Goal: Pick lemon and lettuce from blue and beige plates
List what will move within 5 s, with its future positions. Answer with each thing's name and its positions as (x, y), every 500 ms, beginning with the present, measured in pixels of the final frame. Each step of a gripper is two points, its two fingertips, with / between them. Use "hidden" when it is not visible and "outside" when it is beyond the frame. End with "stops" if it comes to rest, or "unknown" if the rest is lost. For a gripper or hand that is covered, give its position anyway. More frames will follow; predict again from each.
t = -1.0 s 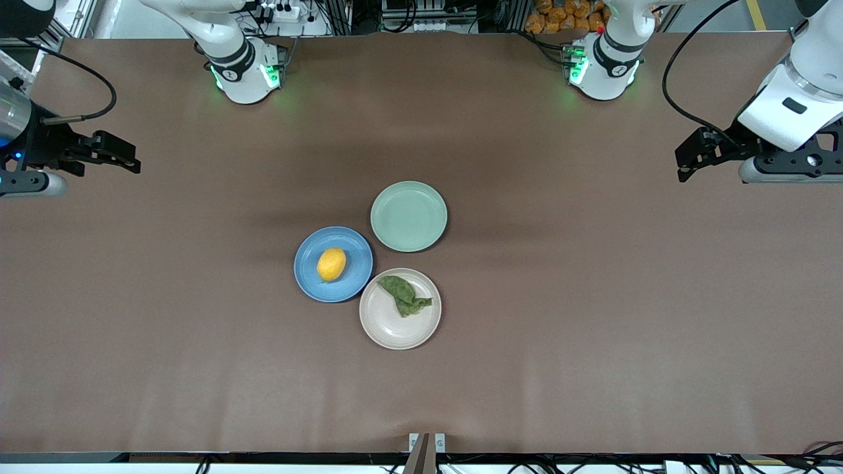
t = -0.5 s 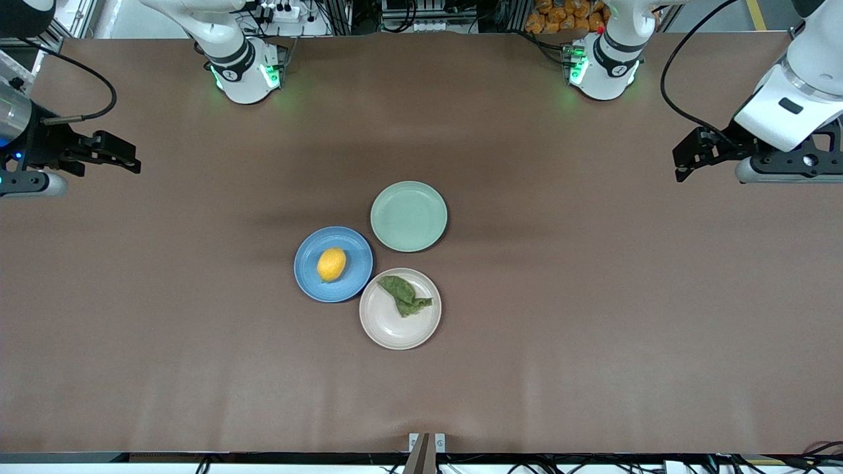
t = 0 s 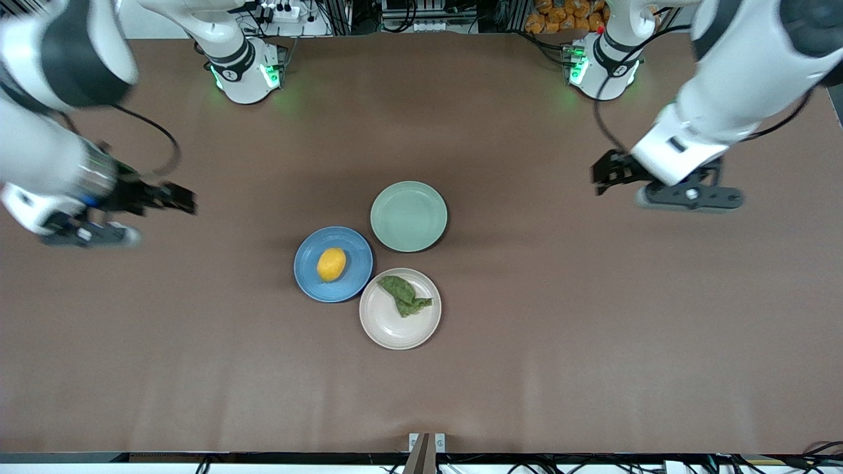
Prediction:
yellow lemon: (332, 265) (332, 265) (332, 265) (332, 265) (331, 265) (309, 266) (228, 263) stops
robot's left gripper: (599, 192)/(651, 196) (469, 225)/(514, 219) (385, 253)/(421, 246) (388, 273)/(420, 265) (394, 281)/(425, 273) (391, 292)/(426, 298) (394, 303)/(428, 315) (395, 304)/(421, 314) (400, 307)/(415, 313) (407, 310)/(408, 310) (415, 304)/(415, 304)
robot's right gripper: (147, 211)/(194, 210) (252, 246)/(289, 254) (314, 251)/(346, 264) (320, 258)/(349, 272) (326, 260)/(346, 269) (301, 261)/(322, 270) (211, 263)/(234, 268) (208, 258)/(228, 262) (206, 256)/(232, 261) (181, 256)/(215, 261) (113, 229)/(155, 233)

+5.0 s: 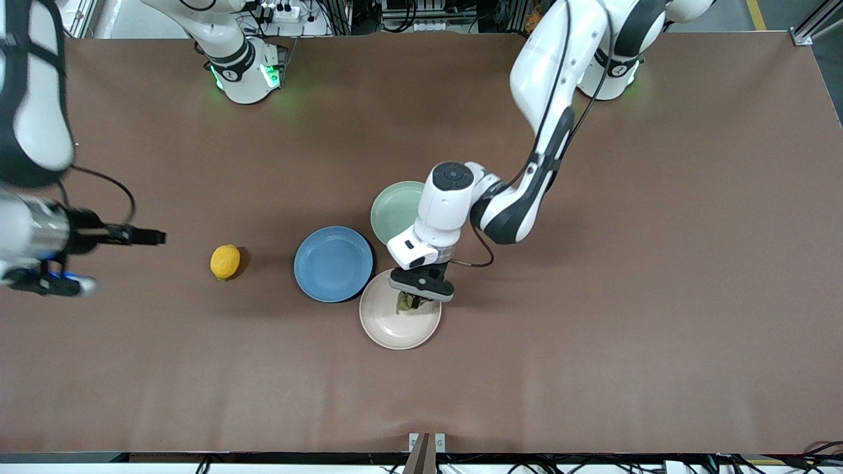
green lettuce leaf: (410, 296) (478, 264) (581, 273) (577, 276) (574, 280) stops
robot's left gripper: (413, 305)/(414, 305) (498, 276)/(498, 276) (596, 287)/(597, 287) (586, 296)/(592, 296) (596, 290)/(634, 291) (644, 238)/(695, 239) (686, 188)/(742, 188) (706, 172)/(764, 173) (713, 173)/(769, 173) (713, 174)/(770, 174) (710, 189)/(766, 188)
robot's right gripper: (119, 232)/(160, 236) (51, 170)/(104, 173) (64, 171)/(114, 174) (75, 172)/(125, 174) (80, 165)/(131, 165) stops

